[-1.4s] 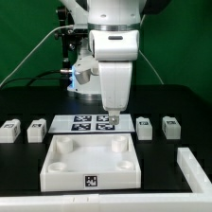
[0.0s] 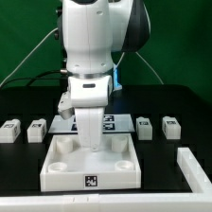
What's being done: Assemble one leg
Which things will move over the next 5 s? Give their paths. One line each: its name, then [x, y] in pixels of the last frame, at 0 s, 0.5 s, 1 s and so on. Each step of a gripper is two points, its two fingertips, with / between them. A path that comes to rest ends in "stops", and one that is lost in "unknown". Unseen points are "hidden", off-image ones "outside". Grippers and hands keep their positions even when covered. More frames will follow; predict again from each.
white square tabletop: [91, 163] [92, 164] [92, 165] [109, 169] [136, 175] [142, 176] stops
gripper: [94, 149]/[95, 137] [94, 144]/[94, 142] [94, 144]/[94, 142] [115, 150]/[115, 148] [136, 155]/[135, 154] [138, 155]/[138, 154] [138, 159]/[137, 151] [139, 164]/[135, 147] [137, 150]/[135, 135] [153, 135]/[165, 122] [165, 129]/[194, 121]

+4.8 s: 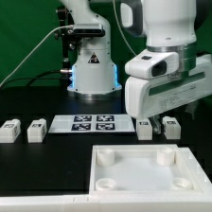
white table leg with tags: [172, 128] [172, 128] [172, 128] [172, 128] [172, 128] [172, 128] [172, 128] [174, 128] [175, 128] [176, 127] [175, 113]
gripper: [162, 131]/[185, 121] [165, 128]/[196, 122] [169, 124]/[199, 120] [165, 121]/[194, 118] [166, 123]/[195, 120] [164, 125]/[192, 123] [164, 125]/[191, 123] [171, 124]/[184, 124] [171, 124]/[184, 124] [171, 124]/[184, 124] [171, 107]/[185, 105]

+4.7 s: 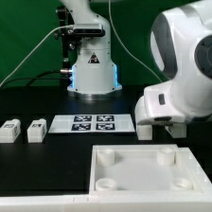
white table leg with tags: [176, 126] [175, 105] [175, 97] [179, 99] [182, 101] [185, 115] [187, 128] [182, 141] [179, 150] [183, 155] [181, 162]
gripper: [172, 121]/[185, 120] [168, 97]/[182, 95] [167, 87]/[182, 85] [169, 87]/[184, 84] [172, 86]/[190, 82] [170, 96]/[187, 93] [175, 114]/[194, 111] [170, 125]/[189, 122] [166, 135]/[185, 132] [171, 138]/[190, 135] [169, 147]/[188, 143]

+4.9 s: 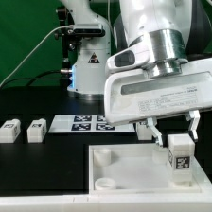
gripper: [169, 145]/[188, 142] [170, 147]/[189, 143] [158, 150]/[198, 143] [157, 150]/[199, 143] [154, 128]/[196, 121] [158, 130]/[201, 121] [158, 132]/[201, 123] [159, 149]/[204, 144] [163, 152]/[197, 148] [171, 150]/[191, 149] [179, 149]/[194, 154]

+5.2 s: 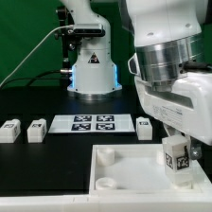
white table leg with tags: [178, 162] [184, 164] [184, 164] [184, 164] [182, 164] [180, 163] [181, 164] [184, 165] [184, 165] [183, 165] [180, 165]
gripper: [182, 149]/[192, 156] [177, 147]/[198, 158] [171, 146]/outside [163, 157]/[205, 149] [171, 155]/[193, 152] [172, 153]/[191, 155] [178, 152]/[189, 158] [163, 148]/[198, 156] [162, 153]/[208, 148] [172, 153]/[192, 150] [173, 151]/[192, 153]

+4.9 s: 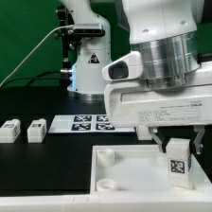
gripper: [172, 151]/[192, 152] [185, 147]/[195, 155] [176, 147]/[202, 158] [165, 152]/[208, 153] [161, 158]/[204, 151] [173, 155]/[193, 154] [181, 153]/[197, 158] [189, 152]/[196, 161] [187, 149]/[203, 164] [171, 146]/[208, 154] [164, 155]/[207, 152]

